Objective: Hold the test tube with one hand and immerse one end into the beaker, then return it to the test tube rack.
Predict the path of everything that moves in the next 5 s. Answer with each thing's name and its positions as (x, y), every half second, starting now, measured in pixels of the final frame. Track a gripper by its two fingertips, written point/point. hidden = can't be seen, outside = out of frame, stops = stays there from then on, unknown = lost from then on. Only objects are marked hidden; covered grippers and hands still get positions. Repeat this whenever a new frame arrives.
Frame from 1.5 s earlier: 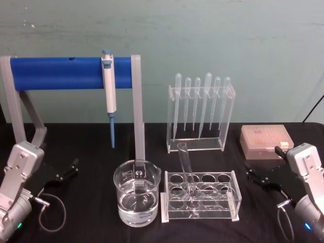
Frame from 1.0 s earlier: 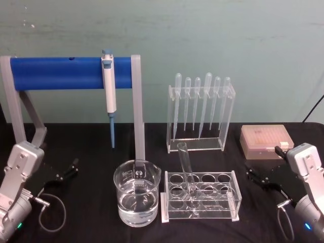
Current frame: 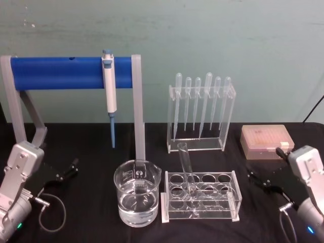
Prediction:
glass test tube: (188, 179) (188, 179) (188, 179) (188, 179) (188, 179) (189, 177) (190, 163) (192, 139) (174, 130) (146, 138) (137, 153)
robot's right gripper: (249, 167)/(277, 151) (242, 183)/(270, 160) (191, 172)/(214, 149) (170, 167)/(190, 145) (169, 165)/(183, 150) (177, 157)/(182, 151) (184, 138)/(189, 133) (189, 113)/(195, 108) (166, 100)/(172, 95) (130, 114)/(136, 108) (126, 133)/(132, 127)

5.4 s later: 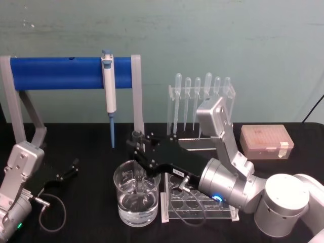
glass test tube: (139, 166) (137, 173) (140, 176) stops
robot's right gripper: (130, 144)/(135, 138) (129, 155)/(134, 149) (131, 158)/(137, 152) stops

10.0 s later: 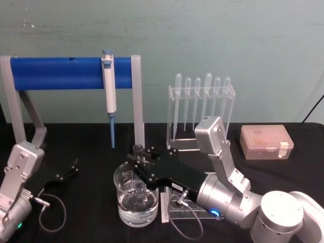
glass test tube: (139, 176) (139, 176) (139, 176) (140, 171) (148, 141) (169, 127) (194, 147) (197, 157) (198, 161) (197, 172) (194, 181)
robot's right gripper: (131, 158)/(136, 152) (131, 158)/(136, 152) (131, 158)/(136, 152) (132, 152)/(138, 146) (131, 115)/(138, 109) (170, 94)/(176, 89) (189, 122)/(195, 118) (192, 132)/(198, 128) (193, 139)/(199, 134) (191, 151)/(197, 147) (189, 162)/(195, 156)

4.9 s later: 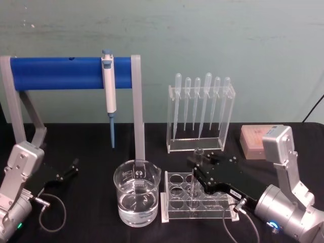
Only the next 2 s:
glass test tube: (196, 181) (187, 182) stops
robot's right gripper: (191, 160)/(196, 155) (183, 162)/(197, 149) (211, 141)/(240, 125) (260, 153)/(292, 145) (253, 158)/(285, 147)

